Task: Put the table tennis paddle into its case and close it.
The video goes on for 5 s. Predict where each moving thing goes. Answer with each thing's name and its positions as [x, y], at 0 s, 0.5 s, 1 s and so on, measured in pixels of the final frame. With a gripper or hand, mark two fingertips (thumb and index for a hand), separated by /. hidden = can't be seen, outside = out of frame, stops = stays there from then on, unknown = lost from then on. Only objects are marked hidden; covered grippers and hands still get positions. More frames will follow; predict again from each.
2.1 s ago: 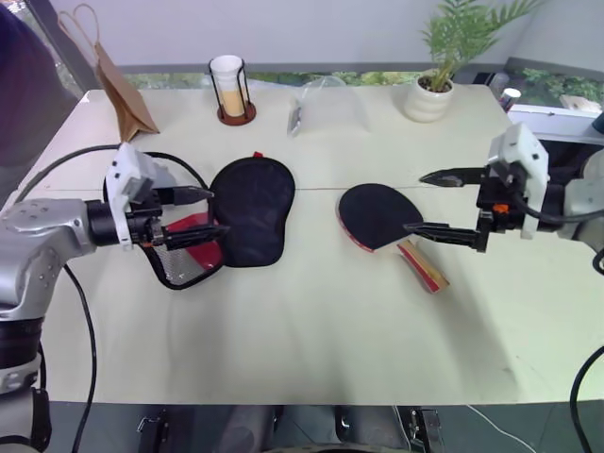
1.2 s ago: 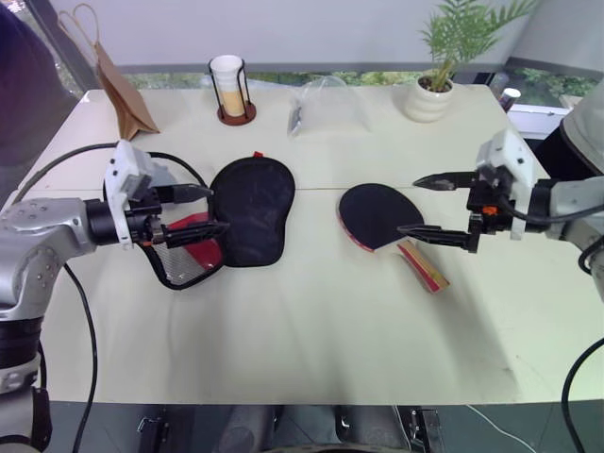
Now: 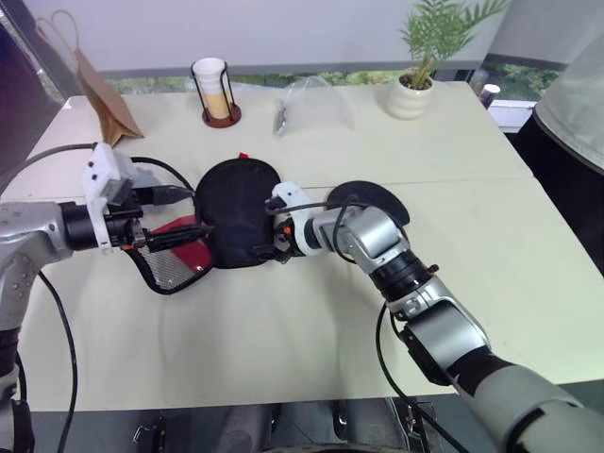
table tennis paddle: [374, 225] [369, 224] [373, 225] [375, 225] [374, 224] [373, 223] [372, 222] [337, 223] [294, 244] [285, 260] [286, 260]
black and red paddle case: [191, 220] [185, 230] [212, 255] [254, 289] [258, 303] [253, 307] [248, 311] stops
blue plush zipper charm: [140, 186] [135, 191] [159, 203] [190, 229] [196, 244] stops
left gripper: [194, 193]/[214, 228] [195, 196]/[215, 232] [198, 194]/[217, 229] [202, 192]/[221, 227] [206, 193]/[225, 228] [212, 193]/[230, 228] [218, 193]/[236, 228] [219, 188]/[235, 222] [221, 183]/[236, 217] [220, 191]/[233, 225] [188, 206]/[200, 241]
right gripper: [263, 228]/[249, 251] [260, 231]/[252, 246] [297, 248]/[295, 254] [348, 267]/[346, 275] [363, 262]/[360, 276] [383, 253]/[378, 264] [404, 243]/[395, 252] [375, 247]/[368, 256] [339, 263]/[331, 276] [330, 261]/[315, 283] [347, 215]/[329, 253]

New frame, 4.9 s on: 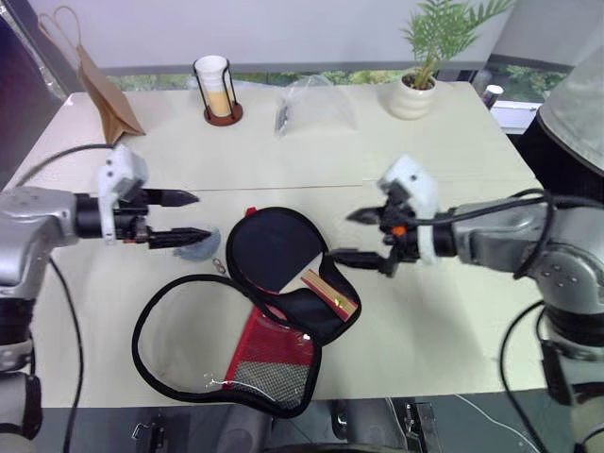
black and red paddle case: [248, 311] [248, 311] [248, 310] [249, 307] [258, 294] [298, 264] [298, 264] [295, 264] stops
blue plush zipper charm: [197, 242] [197, 242] [197, 242] [197, 242] [197, 242] [212, 231] [215, 228] [212, 228] [212, 228] [212, 226] [210, 221]
left gripper: [200, 199]/[212, 233] [141, 235]/[149, 272] [155, 264]/[160, 301] [185, 286]/[185, 322] [220, 276]/[222, 306] [269, 226]/[277, 249] [248, 201]/[260, 228] [194, 196]/[208, 228] [190, 203]/[205, 231] [204, 210]/[219, 231] [192, 210]/[211, 223]
right gripper: [345, 218]/[326, 254] [352, 202]/[341, 248] [362, 192]/[352, 239] [379, 181]/[366, 227] [410, 160]/[393, 207] [402, 174]/[387, 223] [357, 202]/[345, 250] [292, 216]/[281, 257] [282, 224]/[271, 264] [288, 233]/[279, 276] [326, 234]/[311, 271]

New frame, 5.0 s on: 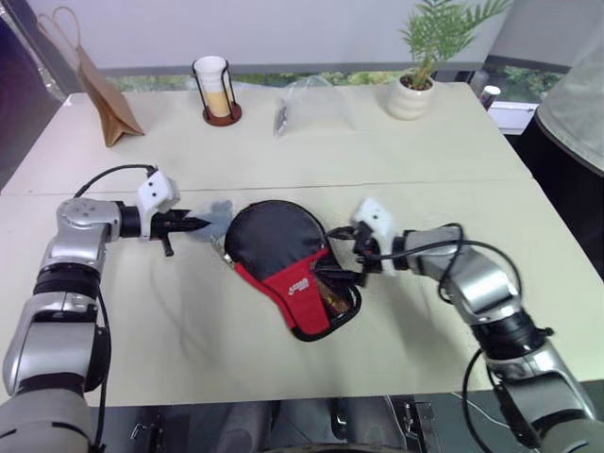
table tennis paddle: [284, 256] [284, 256] [283, 256] [282, 256] [285, 259] [307, 271] [312, 276] stops
black and red paddle case: [292, 266] [292, 266] [290, 267] [288, 267] [292, 268] [311, 280] [314, 287] stops
blue plush zipper charm: [210, 221] [210, 211] [209, 221] [208, 228] [213, 227] [220, 225] [221, 229] [221, 229] [220, 229] [218, 228] [223, 217]
left gripper: [192, 210]/[211, 223] [204, 210]/[214, 214] [188, 199]/[203, 220] [178, 193]/[196, 226] [188, 177]/[207, 213] [191, 172]/[211, 209] [193, 168]/[212, 206] [193, 176]/[212, 213] [193, 195]/[209, 232] [208, 211]/[222, 247] [215, 209]/[228, 236]
right gripper: [326, 234]/[311, 271] [349, 264]/[335, 287] [340, 271]/[330, 285] [329, 276]/[324, 284] [331, 280]/[328, 287] [347, 301]/[345, 307] [354, 310]/[352, 316] [382, 254]/[358, 275] [300, 225]/[288, 264] [291, 240]/[282, 276] [292, 240]/[283, 276]

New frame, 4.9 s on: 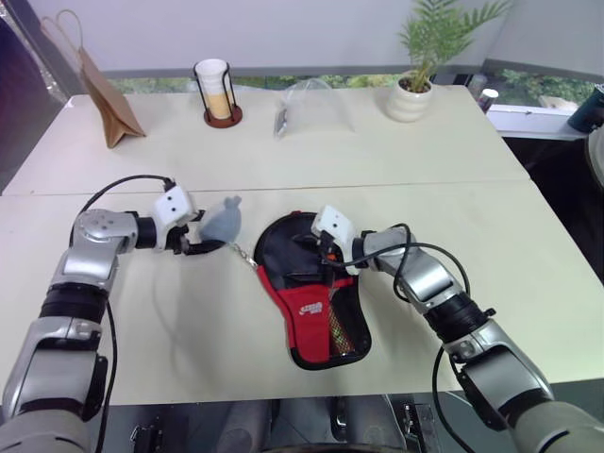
blue plush zipper charm: [220, 223] [236, 196] [286, 176] [340, 178] [361, 190] [367, 206] [370, 210] stops
left gripper: [211, 212]/[226, 243] [229, 197]/[238, 209] [280, 178]/[287, 187] [334, 180]/[342, 189] [354, 188]/[361, 205] [354, 162]/[370, 183] [307, 167]/[318, 194] [299, 224]/[297, 258] [317, 246]/[317, 281] stops
right gripper: [291, 239]/[282, 276] [299, 243]/[287, 280] [298, 245]/[285, 282] [297, 247]/[282, 284] [296, 247]/[282, 284] [297, 247]/[284, 284] [312, 238]/[296, 274] [353, 196]/[330, 229] [388, 178]/[360, 202] [369, 198]/[351, 212] [366, 206]/[367, 215]
human hand on the left: outside [561, 159]/[550, 160] [550, 164]/[534, 169] [550, 171]/[531, 176] [538, 176]/[524, 174] [534, 179]/[524, 175] [540, 181]/[528, 176] [539, 188]/[525, 178] [537, 184]/[524, 176] [541, 195]/[529, 183] [542, 196]/[531, 185]
human hand on the right: outside outside outside outside outside [592, 226]/[576, 238] [590, 215]/[572, 226] [582, 196]/[564, 205] [585, 195]/[568, 203] [586, 202]/[569, 211] [588, 209]/[571, 218]

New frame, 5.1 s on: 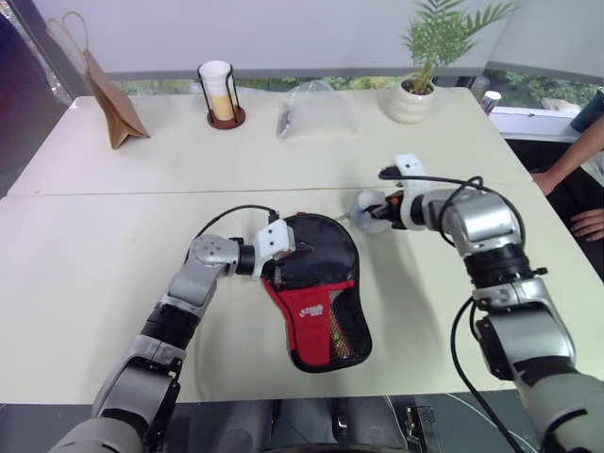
blue plush zipper charm: [371, 211] [389, 237] [395, 266] [404, 291] [413, 316] [417, 337] [428, 370] [444, 390] [448, 377] [446, 349] [444, 320]
left gripper: [316, 247]/[318, 281] [316, 248]/[319, 281] [317, 248]/[320, 282] [318, 249]/[321, 283] [319, 249]/[322, 283] [319, 249]/[322, 283] [319, 250]/[322, 284] [320, 250]/[323, 284] [304, 236]/[308, 269] [276, 212]/[284, 245] [249, 188]/[260, 221]
right gripper: [365, 208]/[370, 215] [380, 235]/[392, 244] [394, 254]/[388, 266] [404, 276]/[398, 292] [414, 298]/[408, 318] [420, 316]/[416, 342] [429, 345]/[429, 374] [443, 365]/[449, 393] [448, 331]/[453, 365] [450, 267]/[449, 310] [451, 204]/[445, 256]
human hand on the left: [543, 196]/[531, 185] [545, 198]/[535, 186] [550, 200]/[539, 189] [551, 201]/[540, 190] [552, 201]/[541, 190] [552, 201]/[542, 191] [552, 201]/[542, 191] [554, 203]/[544, 192] outside outside outside
human hand on the right: [589, 210]/[571, 219] [593, 212]/[576, 220] [598, 215]/[583, 221] [599, 217]/[584, 222] [600, 219]/[585, 223] [600, 219]/[585, 224] [600, 219]/[585, 225] [602, 220]/[587, 225] outside outside outside

